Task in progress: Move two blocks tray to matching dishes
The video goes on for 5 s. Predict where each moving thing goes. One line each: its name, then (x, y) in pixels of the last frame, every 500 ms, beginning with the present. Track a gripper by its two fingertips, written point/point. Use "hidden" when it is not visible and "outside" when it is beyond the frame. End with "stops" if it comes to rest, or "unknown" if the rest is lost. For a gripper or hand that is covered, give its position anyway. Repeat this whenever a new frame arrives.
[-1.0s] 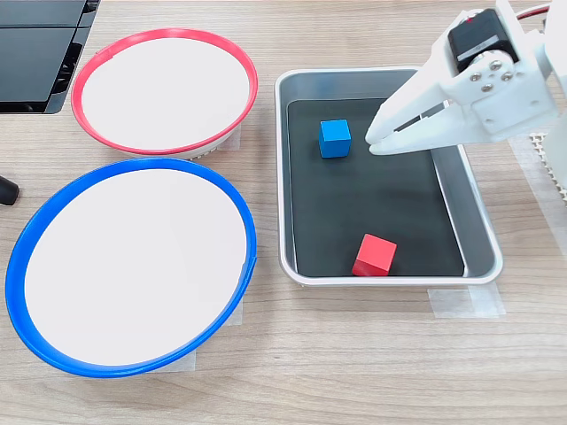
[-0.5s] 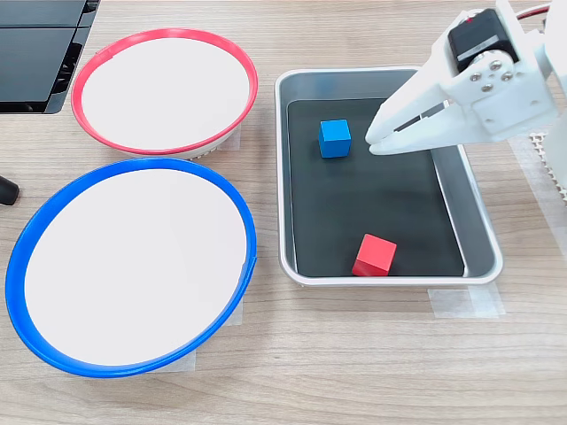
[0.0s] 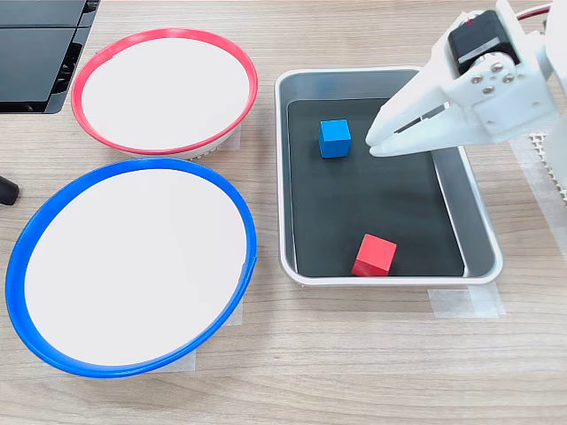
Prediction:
blue cube: (335, 139) (336, 138) (338, 136) (261, 196) (133, 297) (123, 295) (114, 293) stops
red cube: (374, 257) (374, 257) (374, 257) (374, 257) (374, 257) (374, 257) (374, 257) (374, 257) (375, 259) (307, 154) (187, 112)
gripper: (385, 128)/(385, 128) (386, 93)/(375, 90) (342, 138)/(316, 142) (278, 108)/(263, 108) (195, 214)/(144, 231) (341, 163)/(340, 164) (403, 202)/(399, 201) (383, 239)/(336, 221) (385, 256)/(368, 250) (320, 140)/(305, 134) (174, 63)/(153, 63)

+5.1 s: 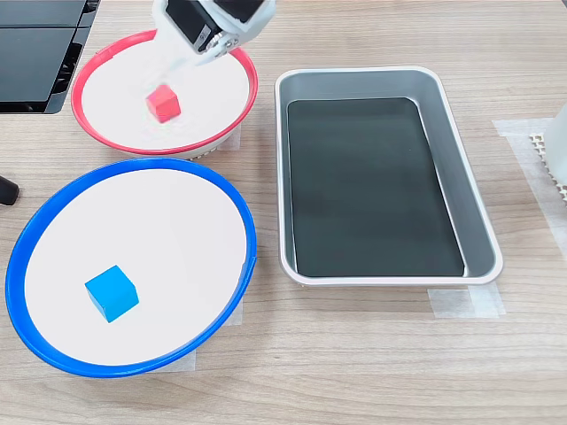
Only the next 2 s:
gripper: (179, 71)/(142, 81) (262, 23)/(262, 23) (374, 124)/(374, 124) (386, 129)/(386, 129) (386, 129)/(386, 129)

